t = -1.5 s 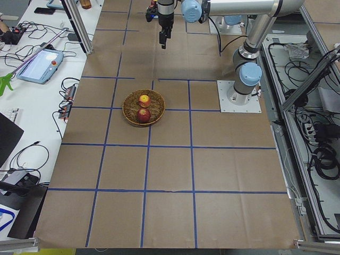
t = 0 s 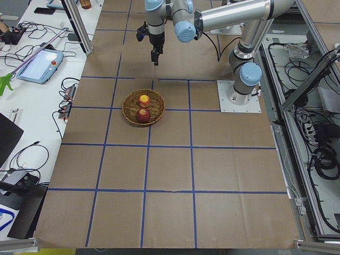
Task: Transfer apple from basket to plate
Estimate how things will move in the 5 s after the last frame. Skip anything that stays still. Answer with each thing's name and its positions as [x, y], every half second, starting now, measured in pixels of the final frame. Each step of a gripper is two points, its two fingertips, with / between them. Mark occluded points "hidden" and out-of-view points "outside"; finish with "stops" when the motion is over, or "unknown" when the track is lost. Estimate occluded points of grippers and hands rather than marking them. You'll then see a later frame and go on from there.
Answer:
red-yellow apple: [144, 101] [144, 101] [144, 101] [144, 101] [143, 101] [143, 88] [145, 70] [149, 60] [152, 49] stops
robot's left gripper: [156, 67]/[161, 57] [144, 91]/[150, 79] [142, 103]/[149, 92] [141, 106]/[149, 95] [141, 107]/[145, 99] [141, 95]/[144, 89] [145, 69]/[147, 63] [149, 55]/[151, 50] [152, 52]/[153, 48] stops

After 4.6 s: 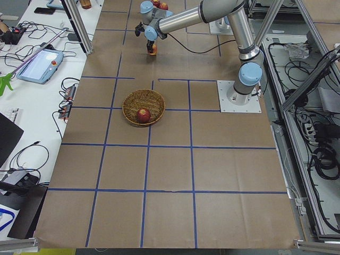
robot's left gripper: [152, 53]/[153, 48] [151, 53]/[153, 47] [149, 46]/[152, 38] [155, 42]/[158, 33] [167, 40]/[170, 31] [169, 39]/[172, 29] [169, 40]/[172, 30] stops
robot's right gripper: outside outside outside outside outside [156, 21]/[158, 14] [152, 41]/[153, 34] [150, 52]/[152, 44] [151, 54]/[153, 46] [151, 53]/[152, 48] [149, 43]/[150, 39]

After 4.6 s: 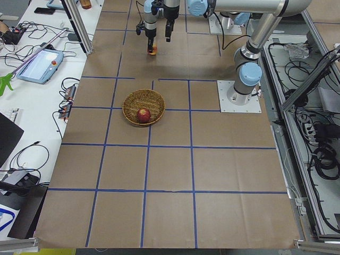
robot's right gripper: [151, 52]/[152, 48] [149, 37]/[150, 34] [150, 9]/[151, 5] outside outside [157, 2]/outside [156, 3]/[155, 0] [157, 3]/[156, 0] outside outside outside

